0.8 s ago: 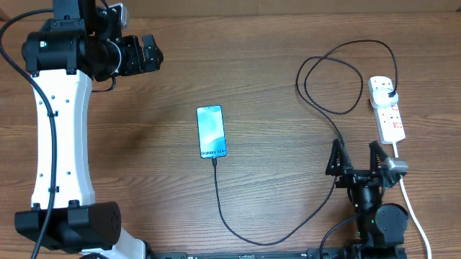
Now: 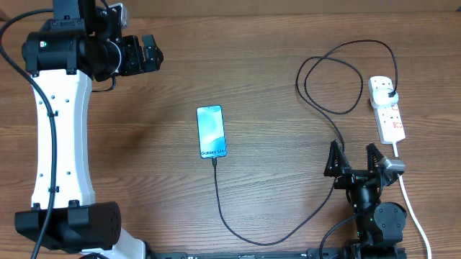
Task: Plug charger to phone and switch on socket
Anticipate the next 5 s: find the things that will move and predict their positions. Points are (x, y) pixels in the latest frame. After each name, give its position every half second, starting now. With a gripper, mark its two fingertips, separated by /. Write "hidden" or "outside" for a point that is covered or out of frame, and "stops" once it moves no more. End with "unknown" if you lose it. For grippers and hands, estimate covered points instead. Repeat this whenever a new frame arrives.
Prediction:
robot's left gripper: (124, 67)/(161, 58) (121, 66)/(158, 57) (105, 77)/(146, 69) (113, 110)/(155, 112) (127, 134)/(167, 142) (130, 144)/(170, 153) stops

